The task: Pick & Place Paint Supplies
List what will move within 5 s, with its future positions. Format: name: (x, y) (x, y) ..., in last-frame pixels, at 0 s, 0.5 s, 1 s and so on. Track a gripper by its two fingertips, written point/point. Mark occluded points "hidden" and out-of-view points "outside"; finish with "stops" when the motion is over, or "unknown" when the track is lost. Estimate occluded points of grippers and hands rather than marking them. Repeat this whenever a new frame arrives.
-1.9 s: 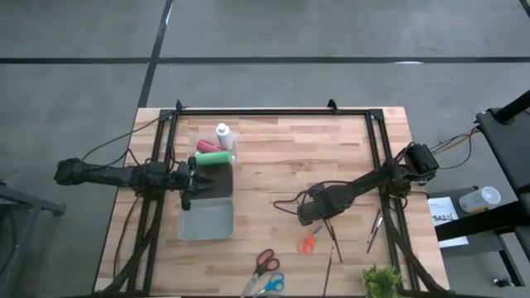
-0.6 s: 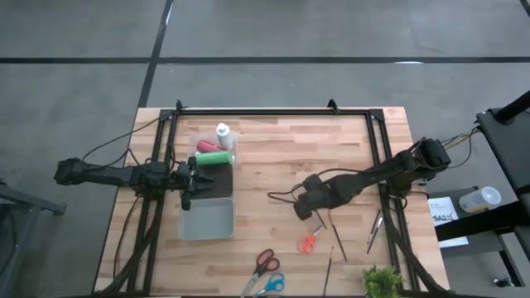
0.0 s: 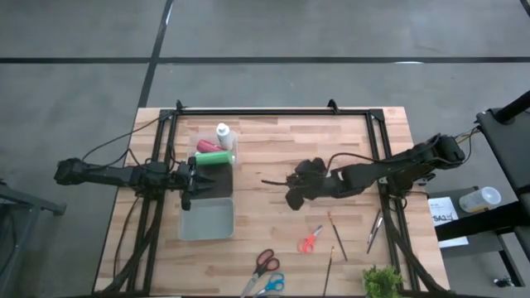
short dark paintbrush: hidden (270, 176) (251, 173) (246, 172) stops
robot's left gripper: (215, 182)/(214, 188) (215, 182)/(214, 188) (215, 182)/(214, 188) (215, 182)/(214, 188) (215, 182)/(214, 188) (215, 181)/(214, 187) (214, 172)/(214, 179) (218, 168)/(218, 176) (234, 172)/(235, 179) (241, 173)/(242, 180) (242, 172)/(243, 179)
robot's right gripper: (287, 178)/(287, 178) (267, 170)/(267, 170) (249, 168)/(249, 168) (245, 166)/(245, 166) stops

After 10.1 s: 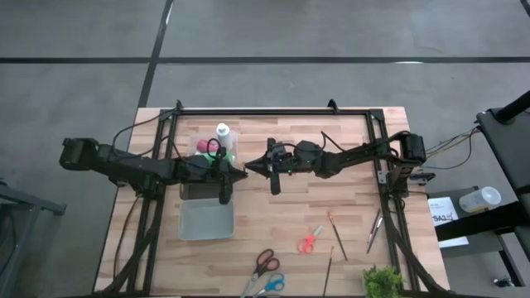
robot's left gripper: (248, 175)/(248, 176) (248, 175)/(248, 177) (248, 175)/(248, 177) (248, 175)/(248, 177) (248, 175)/(248, 177) (248, 176)/(248, 177) (246, 175)/(246, 177) (213, 170)/(213, 171) (193, 179)/(194, 181) (202, 183)/(202, 185) (203, 185)/(204, 186)
robot's right gripper: (245, 166)/(245, 166) (245, 166)/(245, 166) (245, 166)/(245, 166) (245, 166)/(245, 166) (246, 154)/(248, 150) (247, 154)/(252, 146) (263, 153)/(272, 145) (267, 153)/(275, 145) (266, 154)/(275, 146) (266, 154)/(275, 146) (263, 143)/(272, 137)

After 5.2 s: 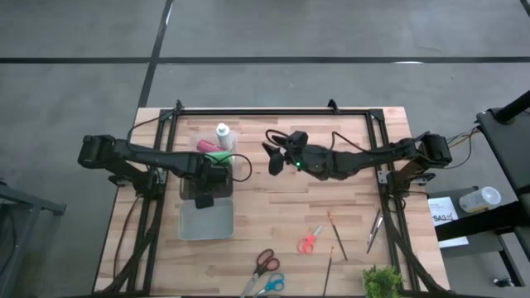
robot's left gripper: (205, 185)/(205, 186) (206, 183)/(206, 184) (206, 183)/(207, 187) (206, 181)/(207, 186) (213, 178)/(214, 183) (221, 159)/(221, 165) (211, 158)/(211, 164) stops
robot's right gripper: (263, 143)/(272, 137) (263, 143)/(272, 137) (262, 142)/(271, 136) (262, 142)/(271, 136) (262, 142)/(271, 136) (262, 142)/(271, 136) (262, 142)/(271, 136) (273, 178)/(274, 164) (303, 172)/(306, 160) (312, 176)/(316, 166) (317, 187)/(322, 179)

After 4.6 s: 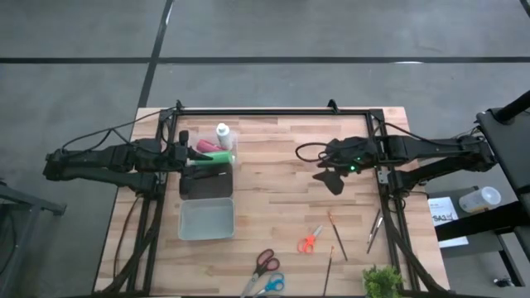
robot's right gripper: (314, 177)/(318, 167) (317, 189)/(321, 181) (317, 210)/(324, 201) (325, 221)/(333, 212) (332, 223)/(343, 217) (330, 225)/(341, 218) (329, 225)/(340, 219) (331, 221)/(337, 218) (331, 220)/(333, 219) (331, 218)/(331, 218) (329, 215)/(329, 215)

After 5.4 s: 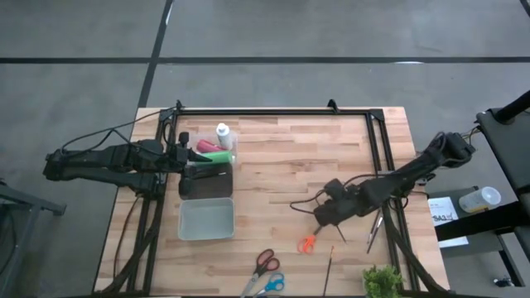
long paintbrush with orange bristles: (335, 221) (311, 193) (282, 175) (255, 167) (238, 166) (228, 169) stops
robot's left gripper: (212, 161)/(212, 167) (212, 161)/(212, 167) (212, 161)/(212, 167) (212, 162)/(212, 167) (211, 162)/(211, 168) (211, 163)/(211, 169) (211, 163)/(211, 169) (213, 164)/(213, 170) (220, 168)/(221, 174) (224, 170)/(225, 175) (232, 172)/(232, 177)
robot's right gripper: (325, 206)/(325, 206) (306, 184)/(306, 184) (279, 165)/(279, 165) (255, 159)/(255, 159) (240, 160)/(240, 160) (229, 161)/(229, 161) stops

